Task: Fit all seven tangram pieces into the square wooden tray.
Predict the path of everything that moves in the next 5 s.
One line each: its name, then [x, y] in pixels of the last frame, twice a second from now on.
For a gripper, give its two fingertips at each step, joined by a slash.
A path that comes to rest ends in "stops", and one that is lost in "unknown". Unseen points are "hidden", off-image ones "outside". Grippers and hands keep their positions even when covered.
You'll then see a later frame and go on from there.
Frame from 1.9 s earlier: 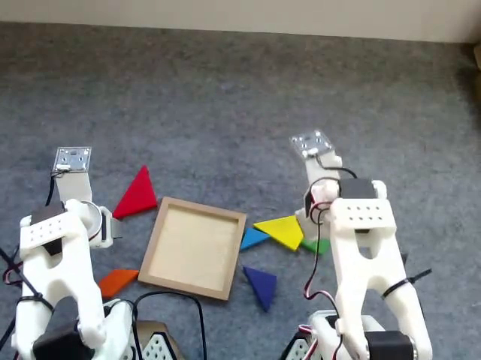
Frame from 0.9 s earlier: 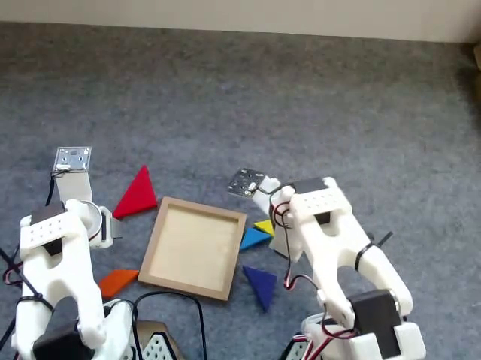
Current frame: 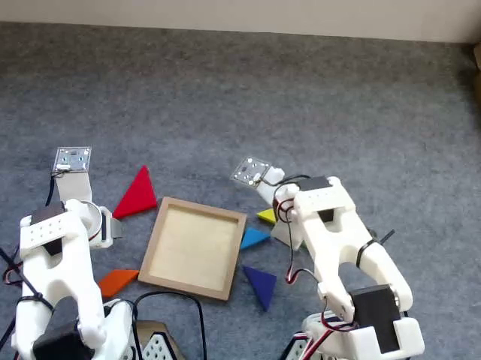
large yellow triangle: [289, 220] [289, 221] [288, 221] [288, 210] [287, 210] [246, 213] [206, 216] [191, 220] [192, 227] [189, 235] [189, 235]
left gripper: [83, 241]/[121, 237] [83, 241]/[121, 237] [83, 241]/[121, 237] [83, 241]/[121, 237] [83, 241]/[121, 237] [83, 241]/[121, 237] [83, 241]/[121, 237] [83, 241]/[121, 237] [83, 241]/[121, 237] [83, 241]/[121, 236] [84, 232]/[125, 228]
right gripper: [295, 250]/[311, 218] [293, 249]/[309, 217] [289, 244]/[304, 214] [286, 234]/[302, 205] [289, 232]/[303, 205] [249, 235]/[262, 208] [208, 237]/[221, 212] [194, 240]/[206, 215] [199, 243]/[212, 218] [222, 246]/[236, 222] [280, 246]/[302, 230]

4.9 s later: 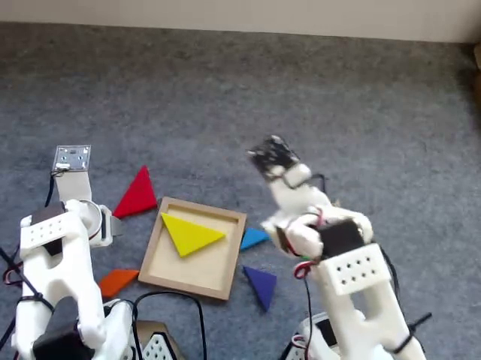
large red triangle: [138, 196] [138, 196] [136, 197] [130, 201] [112, 216] [111, 218] [116, 221] [122, 220] [126, 200] [129, 192] [129, 192]
left gripper: [83, 241]/[122, 236] [89, 195]/[140, 200] [101, 189]/[149, 201] [112, 185]/[152, 201] [108, 185]/[133, 195] [89, 180]/[129, 196] [89, 201]/[130, 222] [89, 218]/[128, 241] [92, 219]/[118, 235] [95, 194]/[139, 209] [110, 193]/[157, 199]
right gripper: [275, 240]/[296, 223] [302, 270]/[326, 260] [310, 272]/[333, 264] [315, 273]/[338, 268] stops

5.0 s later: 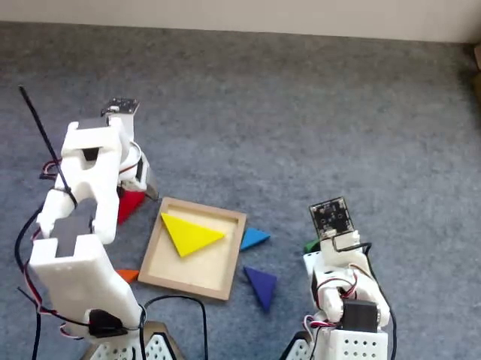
large red triangle: [129, 192] [129, 192] [129, 192] [127, 192] [124, 193] [129, 204] [126, 219] [123, 227] stops
left gripper: [110, 193]/[157, 199] [102, 185]/[149, 187] [97, 180]/[145, 180] [103, 188]/[153, 187] [105, 191]/[149, 191] [115, 191]/[150, 193] [122, 184]/[144, 186] [104, 180]/[121, 185] [95, 193]/[123, 205] [102, 214]/[148, 234] [93, 215]/[141, 233]

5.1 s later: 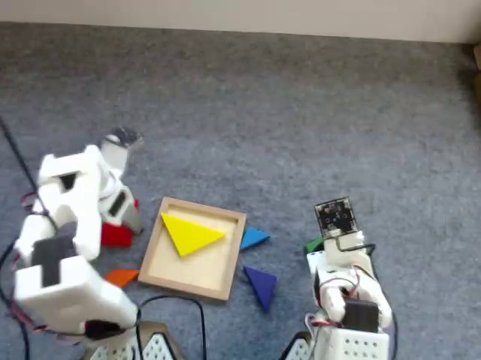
large red triangle: [119, 228] [97, 240] [88, 247] [86, 248] [85, 247] [85, 247] [85, 247] [85, 247] [84, 247] [81, 250] [79, 250]
left gripper: [92, 215]/[140, 232] [93, 212]/[118, 223] [74, 202]/[91, 210] [54, 229]/[86, 245] [58, 245]/[87, 261] [61, 247]/[93, 264] [61, 248]/[100, 266] [62, 249]/[107, 268] [59, 234]/[106, 254] [57, 232]/[106, 254] [55, 228]/[101, 250]

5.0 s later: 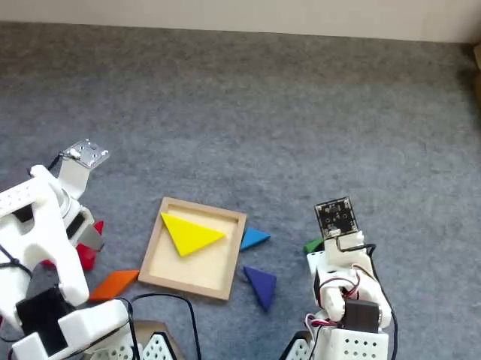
large red triangle: [79, 250] [79, 250] [77, 247] [76, 246] [76, 245] [75, 243] [77, 240] [81, 241] [86, 245] stops
left gripper: [55, 228]/[101, 250] [46, 238]/[85, 269] [51, 240]/[88, 271] [54, 240]/[89, 270] [53, 240]/[90, 269] [54, 238]/[91, 266] [54, 233]/[91, 262] [56, 229]/[94, 261] [61, 230]/[99, 264] stops

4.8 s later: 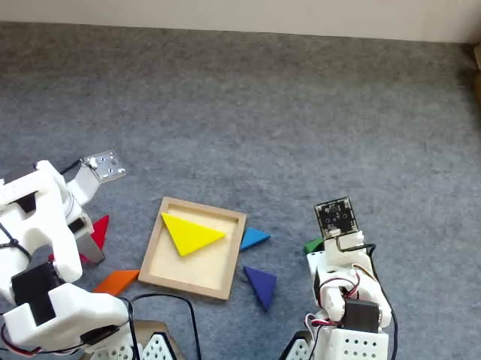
large red triangle: [86, 245] [85, 244] [81, 244] [73, 247] [68, 248] [68, 248] [68, 248] [69, 248] [69, 247] [75, 248] [88, 253]
left gripper: [60, 229]/[99, 263] [61, 232]/[102, 264] [63, 232]/[100, 260] [59, 227]/[82, 245] [33, 223]/[47, 233] [18, 241]/[43, 252] [30, 263]/[74, 254] [40, 269]/[89, 246] [45, 265]/[88, 236] [50, 257]/[86, 229] [54, 245]/[82, 227]

